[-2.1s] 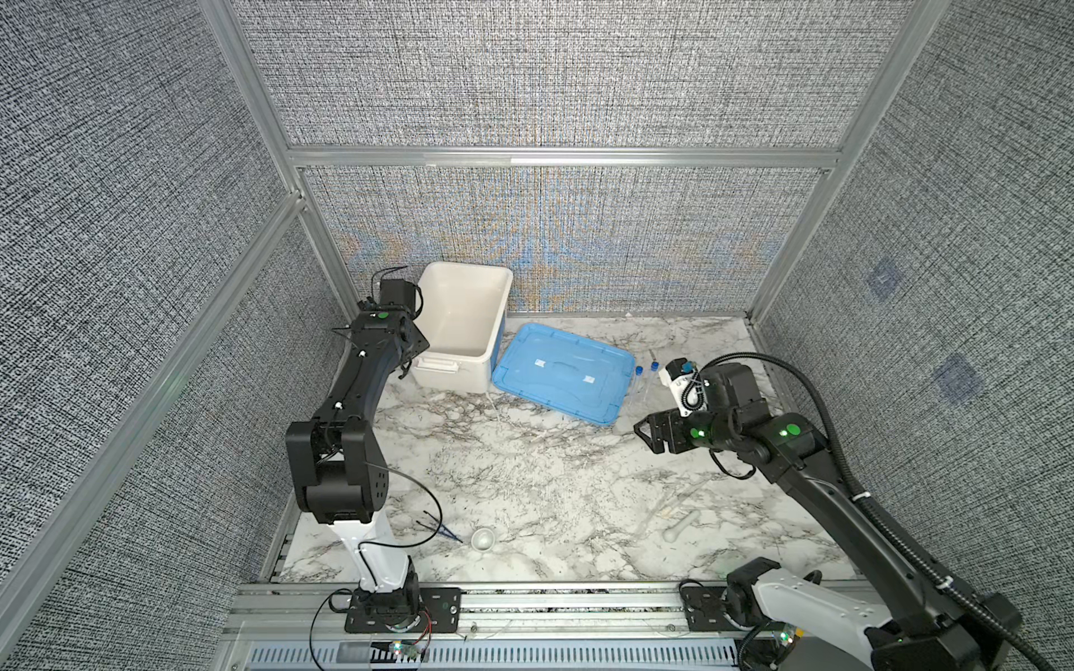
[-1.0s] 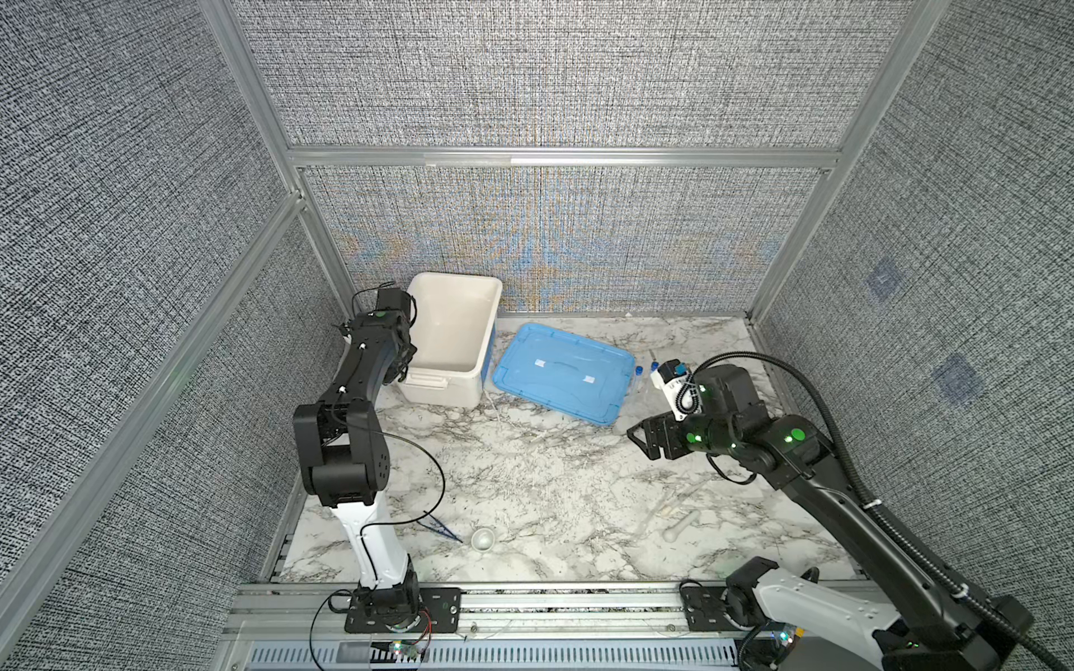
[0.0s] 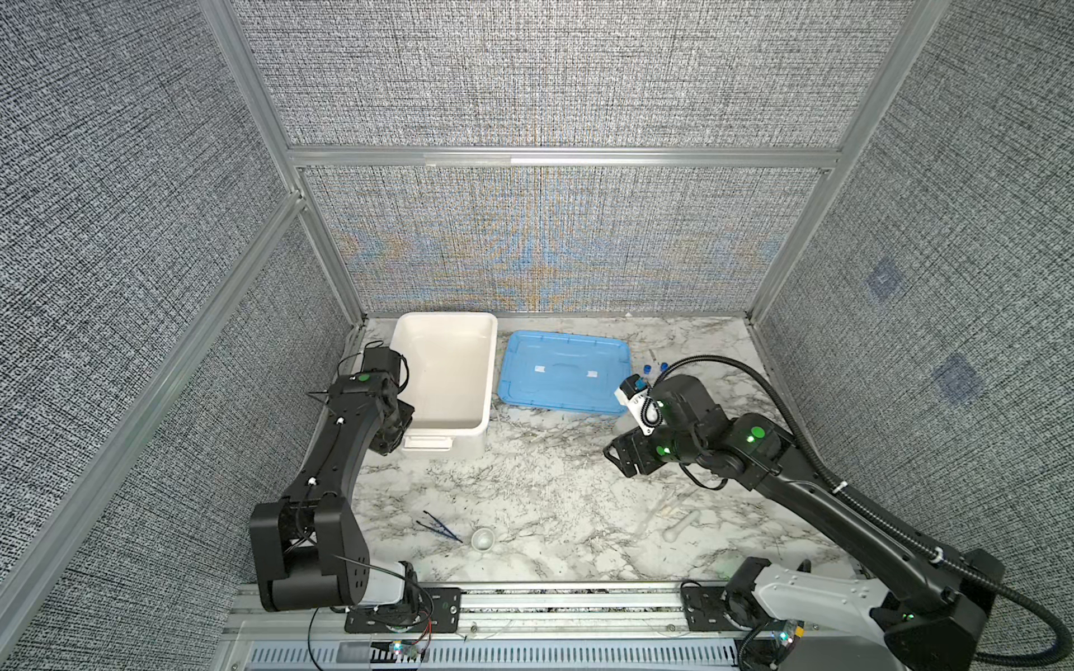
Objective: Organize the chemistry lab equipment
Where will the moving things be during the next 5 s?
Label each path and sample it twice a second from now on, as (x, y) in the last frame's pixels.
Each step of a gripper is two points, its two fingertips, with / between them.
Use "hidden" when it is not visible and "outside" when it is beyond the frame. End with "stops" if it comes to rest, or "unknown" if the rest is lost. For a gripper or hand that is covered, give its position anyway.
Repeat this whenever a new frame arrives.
small round white dish: (483, 538) (483, 538) (483, 538) (483, 538) (483, 538) (490, 538) hidden hidden hidden (561, 523) (561, 523)
robot's left gripper: (387, 445)/(395, 431) (394, 444)/(403, 430) (418, 453)/(428, 432) (404, 457)/(422, 427) (387, 456)/(417, 432) (399, 465)/(429, 444) (430, 470)/(459, 452) (466, 481)/(495, 475) (500, 486)/(527, 486) (536, 500)/(558, 505) (539, 516)/(562, 522)
robot's right gripper: (605, 453)/(636, 435) (589, 456)/(621, 439) (540, 494)/(567, 467) (486, 526)/(512, 509) (483, 536)/(502, 528) (499, 537)/(501, 536) (536, 530)/(537, 529) (567, 519)/(568, 519) (565, 520)/(576, 519) (620, 477)/(634, 479) (665, 459)/(681, 462)

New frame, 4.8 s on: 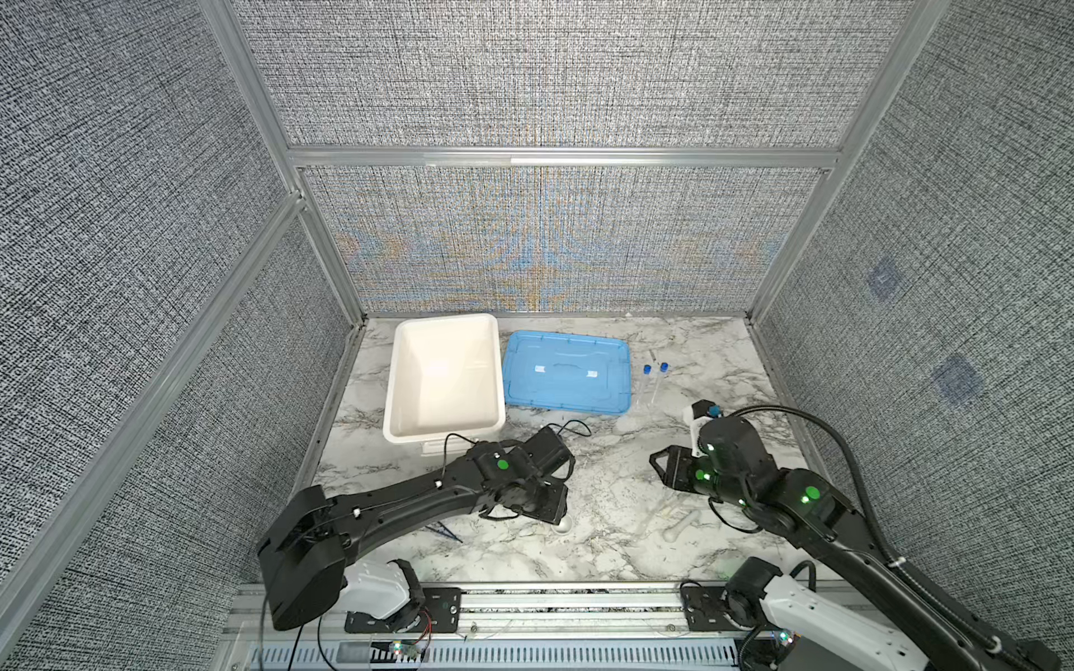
robot's left gripper: (543, 506)/(565, 512) (542, 521)/(562, 526) (555, 520)/(559, 521) (560, 483)/(562, 484) (459, 388)/(462, 389) (449, 401)/(451, 401) (467, 420)/(469, 420) (472, 430)/(474, 430) (475, 431)/(479, 431) (467, 422)/(475, 421) (449, 401)/(464, 397)
robot's right gripper: (650, 458)/(666, 461) (671, 463)/(682, 466) (680, 459)/(690, 461) (704, 443)/(728, 450) (700, 426)/(742, 434) (695, 431)/(739, 434) (691, 434)/(737, 434) (686, 435)/(732, 433) (687, 437)/(733, 435) (681, 439)/(726, 433) (621, 457)/(648, 435)

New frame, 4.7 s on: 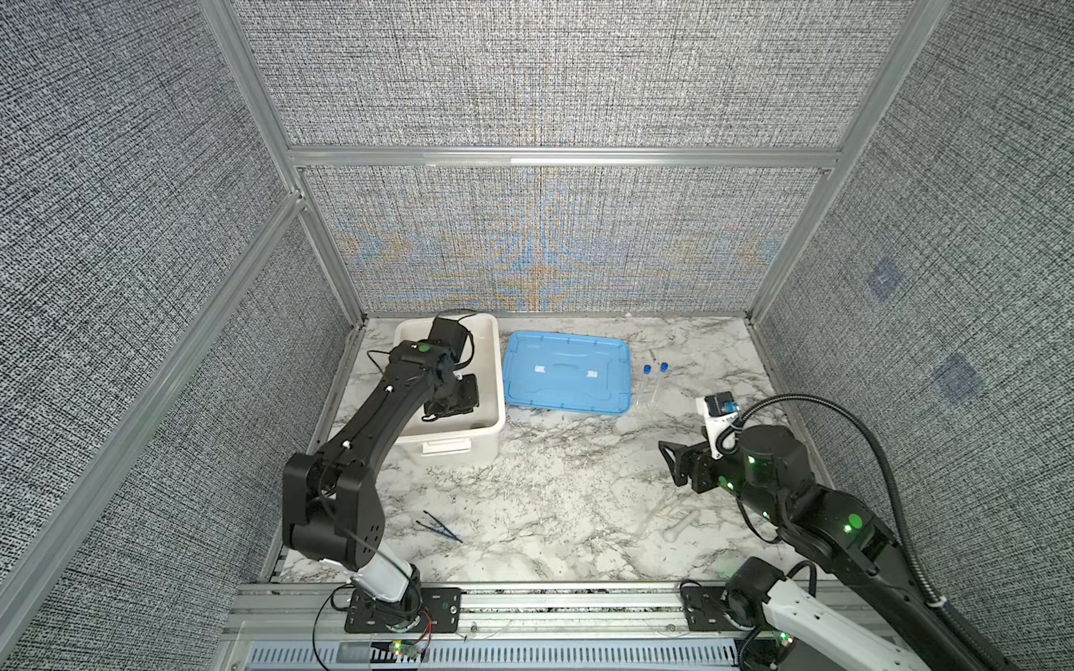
blue tweezers: (440, 528) (440, 528) (440, 528) (440, 528) (438, 530) (447, 525) (458, 518) (471, 480) (480, 453) hidden hidden
robot's left gripper: (459, 410)/(470, 408) (440, 410)/(456, 406) (401, 450)/(432, 440) (370, 464)/(395, 442) (362, 468)/(383, 443) (365, 476)/(389, 450) (355, 470)/(381, 444) (368, 465)/(392, 440) (377, 434)/(392, 411) (382, 401)/(395, 377) (386, 386)/(400, 363)
robot's right gripper: (659, 444)/(698, 431) (585, 483)/(605, 450) (481, 553)/(489, 509) (448, 561)/(450, 518) (457, 548)/(458, 529) (461, 534)/(461, 534) (482, 526)/(482, 525) (495, 485)/(496, 484) (510, 445)/(510, 444) (495, 402)/(495, 401) (478, 410)/(479, 409)

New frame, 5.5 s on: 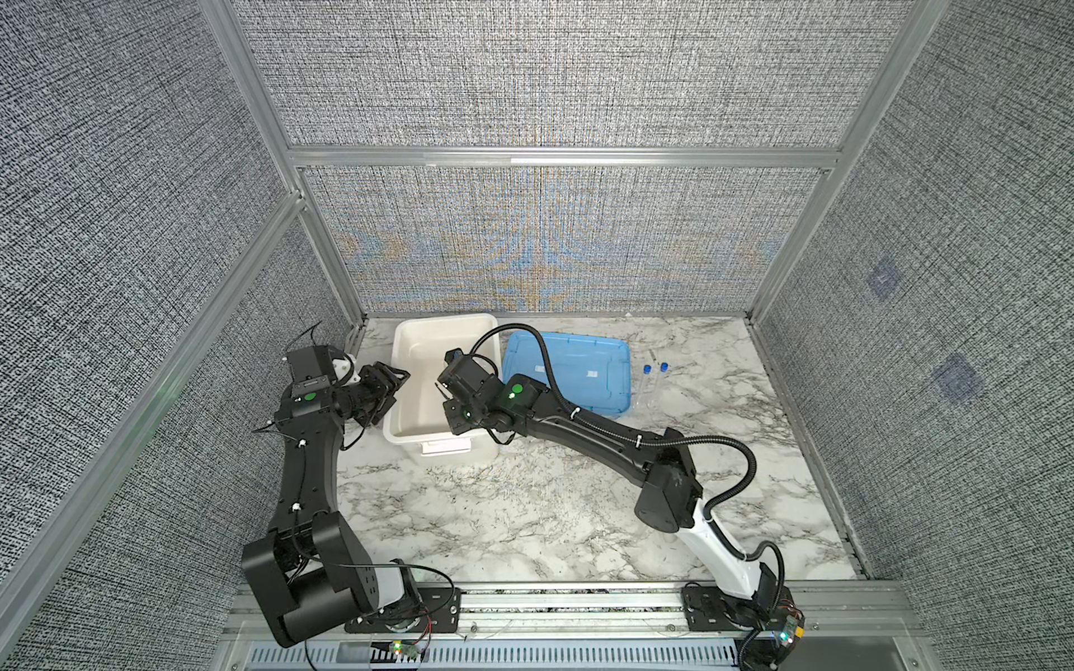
blue tweezers: hidden (445, 393) (440, 405) (439, 411) (437, 420) (430, 434) stops
robot's left gripper: (394, 398)/(407, 375) (397, 397)/(410, 374) (400, 401)/(412, 378) (395, 396)/(408, 373) (392, 401)/(406, 377) (382, 409)/(401, 382) (371, 408)/(394, 381) (371, 406)/(395, 381) (371, 410)/(397, 386) stops
robot's right gripper: (459, 407)/(460, 406) (457, 399)/(458, 399) (455, 408)/(455, 407) (456, 414)/(457, 414) (458, 416)/(458, 414) (449, 409)/(455, 394) (463, 377)/(474, 363) (494, 379)/(511, 367) (509, 390)/(529, 379) (561, 401)/(588, 396) (568, 420)/(594, 420)

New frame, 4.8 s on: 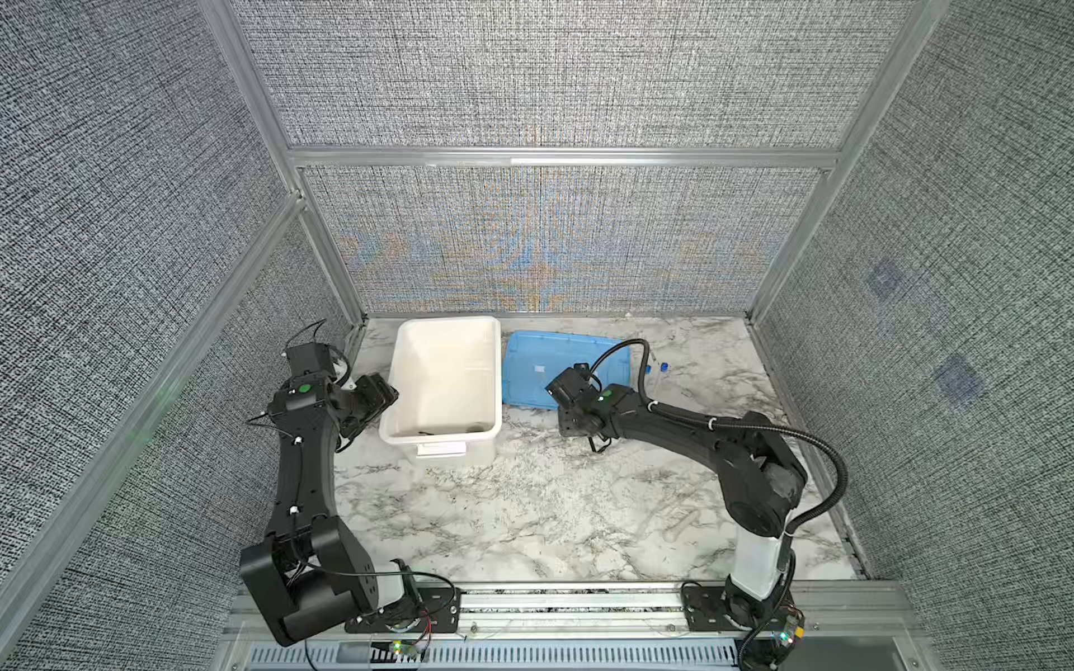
white plastic bin: (443, 389) (443, 389) (443, 389) (443, 389) (443, 389) (443, 390) (445, 392) (447, 399) (453, 406) (462, 404) (476, 403)
blue plastic lid: (567, 372) (566, 371) (562, 361) (563, 361) (564, 361) (564, 361) (565, 360) (568, 359) (570, 359) (574, 357) (582, 356)
small round white dish: (475, 428) (475, 428) (475, 428) (475, 428) (475, 428) (475, 429) (474, 435) (476, 444) (482, 449) (493, 446) (506, 445)
blue tweezers: (430, 434) (430, 434) (430, 434) (430, 434) (430, 434) (430, 435) (432, 438) (435, 446) (440, 451) (448, 451) (459, 450)
robot's left gripper: (371, 417)/(396, 393) (369, 418)/(395, 395) (367, 418)/(392, 396) (372, 412)/(394, 394) (382, 412)/(403, 398) (383, 413)/(404, 399) (382, 415)/(402, 401) (381, 422)/(403, 407) (387, 424)/(409, 408) (402, 425)/(420, 410) (420, 424)/(437, 410)
robot's right gripper: (568, 419)/(595, 418) (560, 419)/(585, 418) (555, 403)/(579, 401) (556, 394)/(581, 393) (525, 408)/(550, 403) (477, 427)/(500, 425) (479, 434)/(492, 434) (484, 444)/(496, 444) (499, 450)/(509, 450) (508, 445)/(519, 445) (522, 444)/(533, 445)

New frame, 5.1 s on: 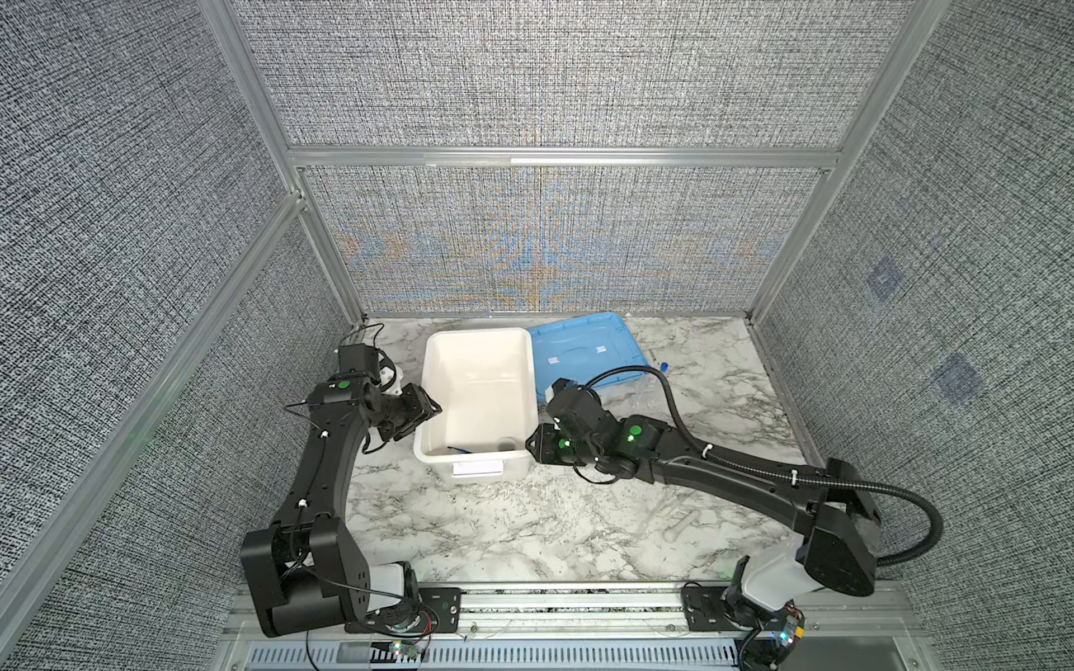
robot's left gripper: (422, 422)/(440, 409) (422, 413)/(445, 396) (395, 413)/(427, 398) (398, 427)/(430, 413) (396, 428)/(428, 414) (395, 428)/(427, 414) (395, 427)/(427, 414) (396, 429)/(428, 416) (398, 430)/(429, 416) (407, 433)/(436, 417) (425, 439)/(448, 420)
robot's right gripper: (525, 444)/(536, 445) (542, 437)/(560, 439) (619, 438)/(667, 437) (702, 503)/(728, 522) (676, 511)/(695, 526) (665, 529)/(683, 542) (672, 535)/(680, 542) (682, 512)/(690, 519) (638, 444)/(646, 445) (527, 408)/(535, 406) (467, 432)/(474, 432)

